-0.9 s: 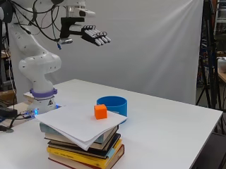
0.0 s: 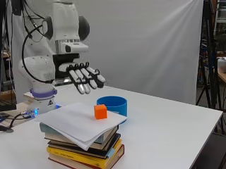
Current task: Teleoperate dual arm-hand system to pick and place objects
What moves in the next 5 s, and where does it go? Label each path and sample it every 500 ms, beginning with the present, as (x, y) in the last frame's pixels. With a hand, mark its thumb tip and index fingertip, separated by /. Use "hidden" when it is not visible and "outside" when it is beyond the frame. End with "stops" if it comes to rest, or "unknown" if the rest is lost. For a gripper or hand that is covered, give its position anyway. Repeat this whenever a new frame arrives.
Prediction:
orange cube: (101, 112) (101, 112) (95, 111) (82, 108) (87, 98) (95, 85) (103, 77) (108, 88) (112, 96) hidden hidden
white paper sheets: (81, 122) (81, 122) (79, 121) (72, 119) (70, 118) stops
five-fingered robot hand: (101, 86)/(104, 81) (104, 95)/(110, 92) (106, 98)/(114, 96) (105, 94)/(113, 92) (103, 87)/(110, 85) (100, 79)/(108, 78) (99, 75)/(107, 75) (105, 88)/(112, 86) (113, 92)/(119, 89) (123, 60)/(131, 52) (113, 26)/(126, 19)

